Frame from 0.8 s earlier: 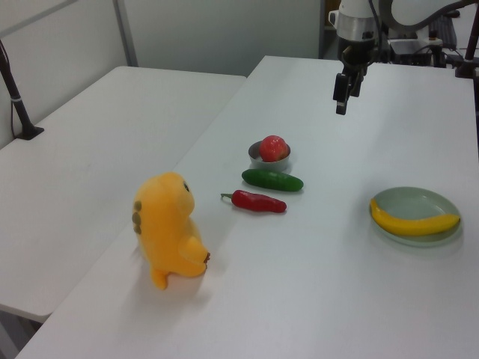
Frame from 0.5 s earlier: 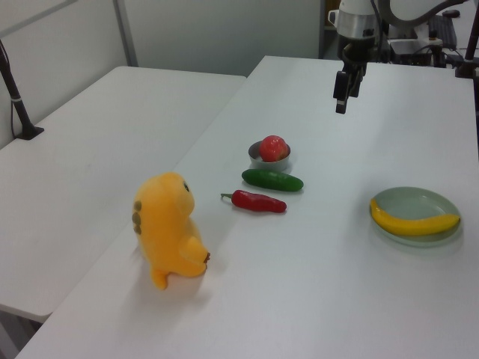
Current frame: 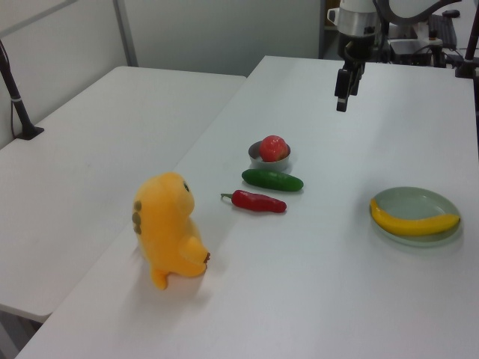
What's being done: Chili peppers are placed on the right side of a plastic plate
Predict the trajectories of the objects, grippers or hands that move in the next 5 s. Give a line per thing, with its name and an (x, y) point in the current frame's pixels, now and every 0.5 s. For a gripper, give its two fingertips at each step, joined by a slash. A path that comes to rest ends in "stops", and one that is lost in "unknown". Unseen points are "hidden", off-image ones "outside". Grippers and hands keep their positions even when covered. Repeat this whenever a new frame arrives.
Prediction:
red chili pepper: (257, 201) (257, 201) (257, 201) (257, 201) (257, 201) (256, 202) (251, 193) (261, 157) (314, 134) (381, 129) (403, 138)
gripper: (352, 96)/(342, 111) (330, 101)/(318, 115) (289, 117)/(276, 130) (267, 155)/(255, 171) (254, 183)/(243, 203) (252, 194)/(246, 206) (249, 193)/(245, 201) (242, 145)/(238, 152) (305, 129)/(303, 137) (380, 120)/(382, 128) (395, 133)/(398, 141)

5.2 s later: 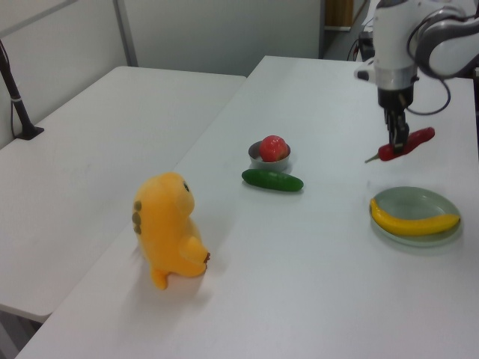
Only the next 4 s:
red chili pepper: (403, 145) (397, 161) (394, 161) (399, 165) (398, 177) stops
gripper: (394, 144)/(397, 152) (386, 160)/(389, 168) (385, 160)/(387, 168) (390, 165)/(393, 174) (387, 156)/(395, 177) (374, 134)/(374, 155) (357, 86)/(343, 100) (352, 88)/(338, 100) (348, 89)/(336, 102)

